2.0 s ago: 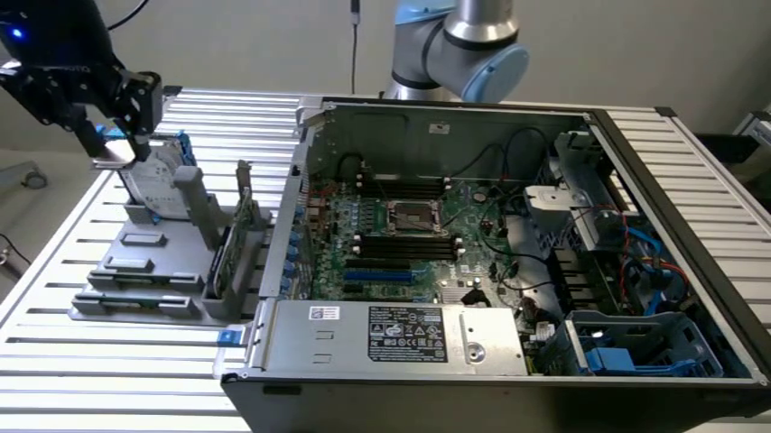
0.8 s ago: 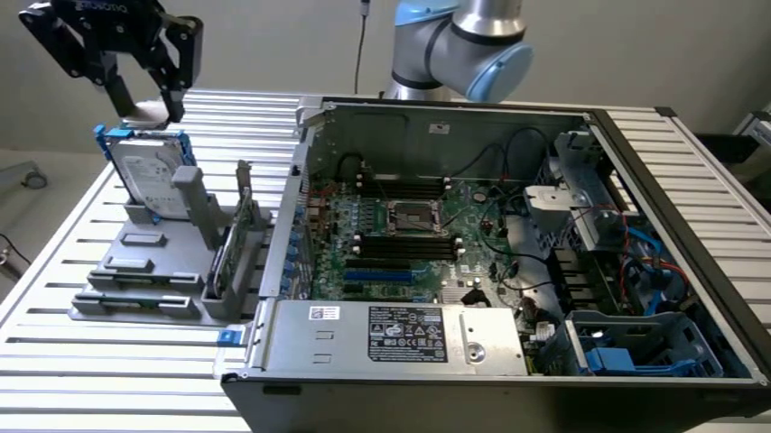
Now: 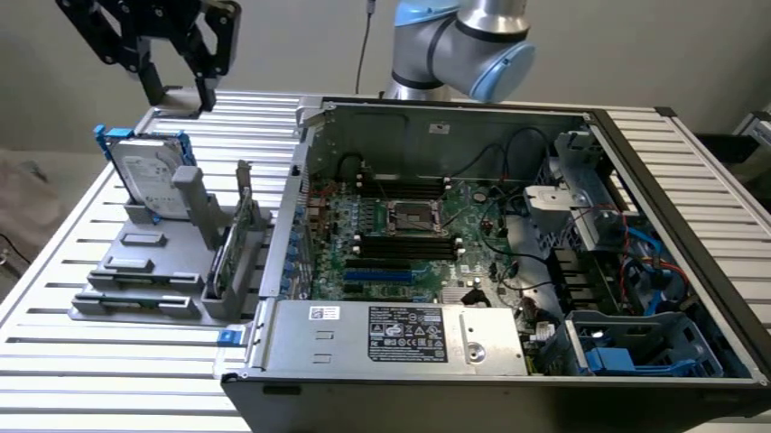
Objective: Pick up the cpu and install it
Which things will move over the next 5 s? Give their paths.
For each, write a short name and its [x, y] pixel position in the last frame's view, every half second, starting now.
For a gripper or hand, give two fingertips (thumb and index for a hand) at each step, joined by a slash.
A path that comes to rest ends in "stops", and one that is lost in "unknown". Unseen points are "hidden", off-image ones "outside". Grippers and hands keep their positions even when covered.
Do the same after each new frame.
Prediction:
silver square CPU: [179, 103] [202, 103] [225, 104] [248, 106] [272, 107] [296, 110] [320, 112] [342, 114] [361, 116] [380, 118] [398, 120]
human hand on the left: outside outside [190, 114]/[181, 128] [315, 89]/[307, 101] outside [604, 93]/[596, 103] [663, 95]/[655, 106] [763, 100]/[754, 111] [762, 96]/[752, 107] [762, 93]/[751, 103] [762, 89]/[749, 99]
gripper: [207, 110]/[161, 106] [229, 110]/[184, 106] [251, 110]/[206, 107] [274, 111]/[229, 107] [296, 113]/[252, 109] [319, 115]/[275, 112] [341, 118]/[298, 115] [363, 121]/[321, 117] [384, 124]/[343, 120] [403, 126]/[363, 123] [419, 126]/[379, 123]

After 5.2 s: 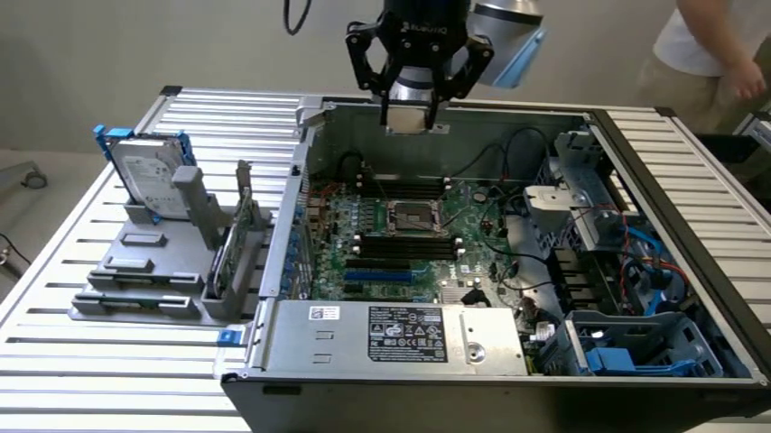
silver square CPU: [406, 120] [413, 121] [420, 122] [428, 123] [428, 124] [427, 126] [426, 129] [426, 131] [426, 134] stops
human hand on the left: [761, 88]/[748, 97] outside outside outside outside [239, 83]/[231, 91] [137, 93]/[129, 102] outside outside outside outside
gripper: [424, 126]/[385, 123] [437, 126]/[399, 123] [444, 126]/[406, 123] [445, 127]/[408, 125] [446, 129]/[408, 126] [445, 131]/[408, 129] [444, 132]/[408, 130] [443, 134]/[407, 132] [442, 137]/[407, 135] [443, 140]/[410, 138] [444, 144]/[410, 142]

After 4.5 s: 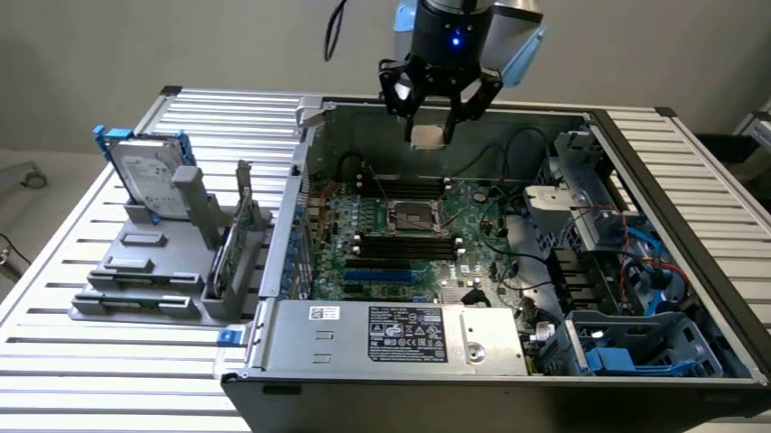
silver square CPU: [426, 137] [426, 140] [426, 143] [426, 146] [426, 146] [426, 146] [426, 146] [426, 147] [424, 149] [422, 154] [422, 158]
gripper: [443, 140]/[410, 138] [444, 144]/[410, 142] [443, 148]/[410, 146] [443, 148]/[410, 146] [443, 148]/[410, 146] [443, 148]/[410, 146] [443, 148]/[410, 146] [443, 148]/[410, 146] [440, 151]/[408, 150] [437, 157]/[405, 155] [437, 162]/[405, 160]

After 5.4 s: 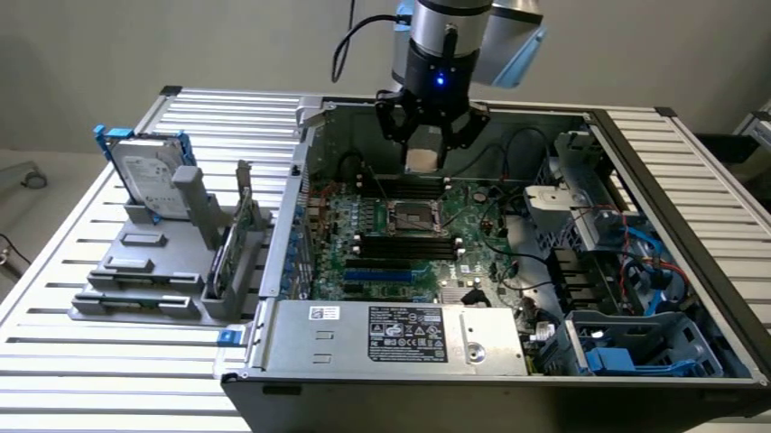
silver square CPU: [422, 161] [422, 164] [422, 167] [422, 170] [422, 174] [422, 177] [422, 180] [422, 183] [422, 186] stops
gripper: [437, 164]/[406, 161] [438, 168]/[407, 163] [439, 172]/[408, 165] [439, 176]/[409, 167] [439, 180]/[410, 169] [439, 183]/[412, 171] [439, 187]/[413, 174] [439, 191]/[415, 176] [438, 195]/[416, 178] [438, 198]/[418, 181] [437, 202]/[419, 183]

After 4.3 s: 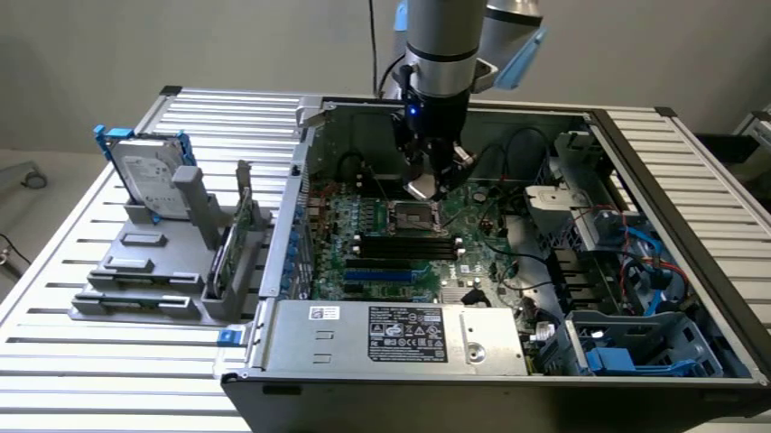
gripper: [438, 197]/[417, 180] [437, 200]/[419, 182] [437, 203]/[420, 184] [436, 205]/[421, 185] [435, 206]/[422, 186] [434, 207]/[421, 186] [432, 207]/[421, 186] [431, 208]/[421, 186] [430, 210]/[422, 188] stops

